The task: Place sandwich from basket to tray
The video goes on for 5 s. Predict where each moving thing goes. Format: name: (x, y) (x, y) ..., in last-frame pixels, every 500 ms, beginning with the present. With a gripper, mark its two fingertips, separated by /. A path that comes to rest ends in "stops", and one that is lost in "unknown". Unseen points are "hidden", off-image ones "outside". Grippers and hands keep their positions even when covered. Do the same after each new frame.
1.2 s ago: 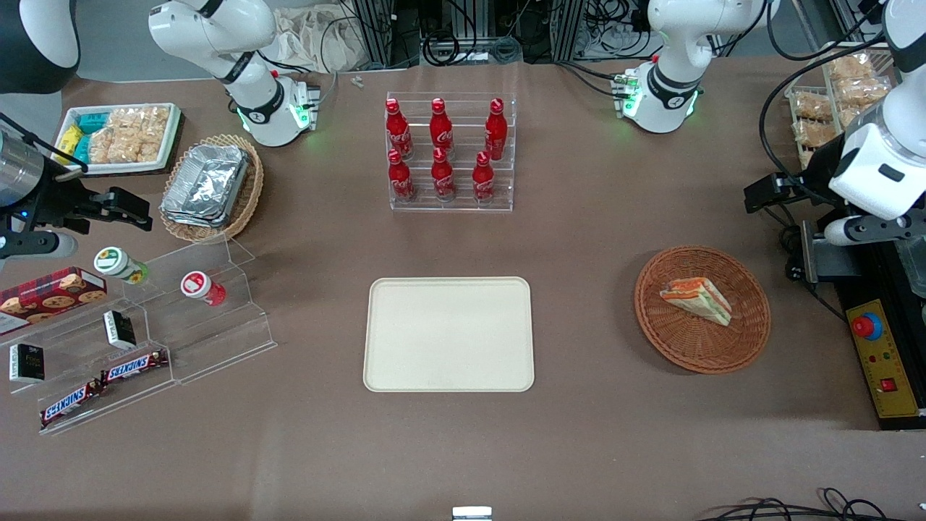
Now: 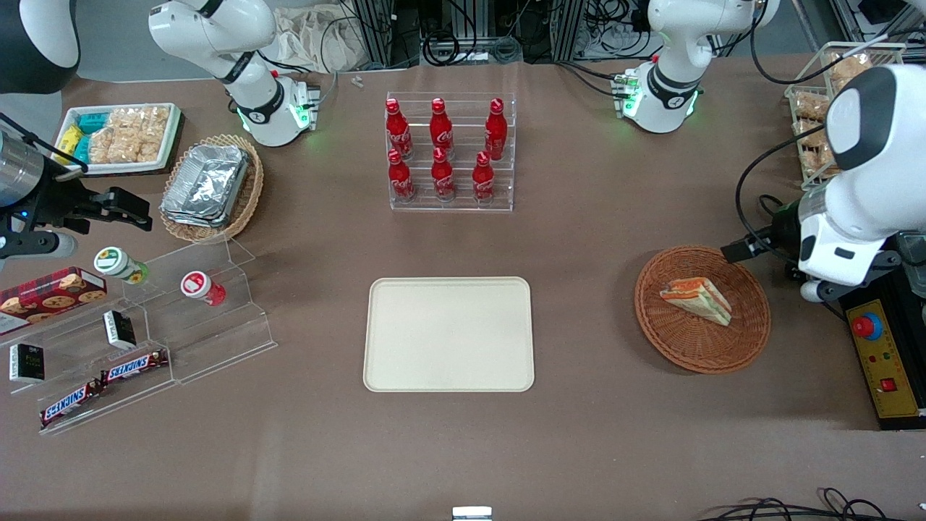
wrapped triangular sandwich: (699, 300) (699, 300) (699, 300) (699, 300) (701, 301) (707, 301) (671, 297) (561, 295) (523, 306) (517, 314) (511, 322)
gripper: (730, 261)/(773, 239) (717, 290)/(745, 260) (708, 312)/(727, 280) (699, 314)/(716, 282) (697, 313)/(707, 292) (717, 307)/(722, 299) (660, 293)/(666, 287) (550, 293)/(558, 290) (514, 297)/(521, 296) (502, 312)/(519, 313) (493, 313)/(529, 317)

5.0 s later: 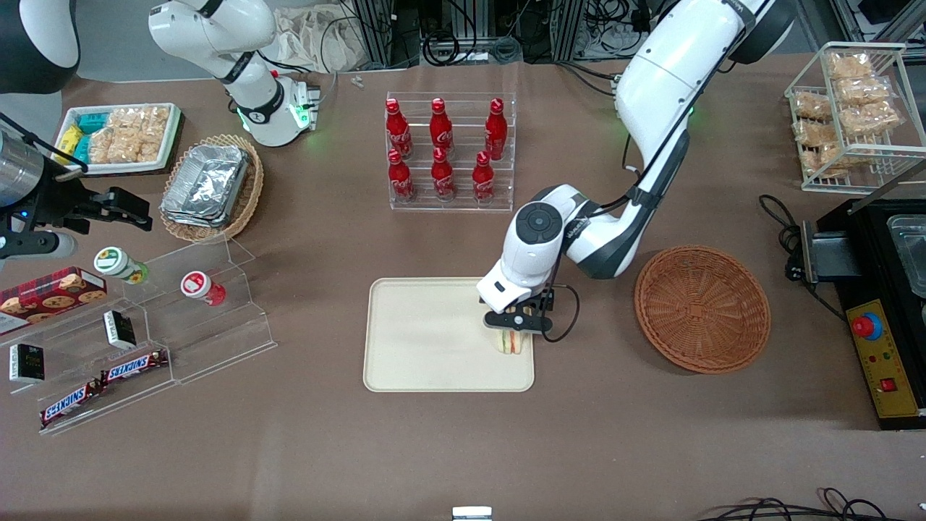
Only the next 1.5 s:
gripper: (492, 314)/(530, 318) (543, 330)/(588, 325) (642, 301)/(692, 296) (753, 229)/(810, 222)

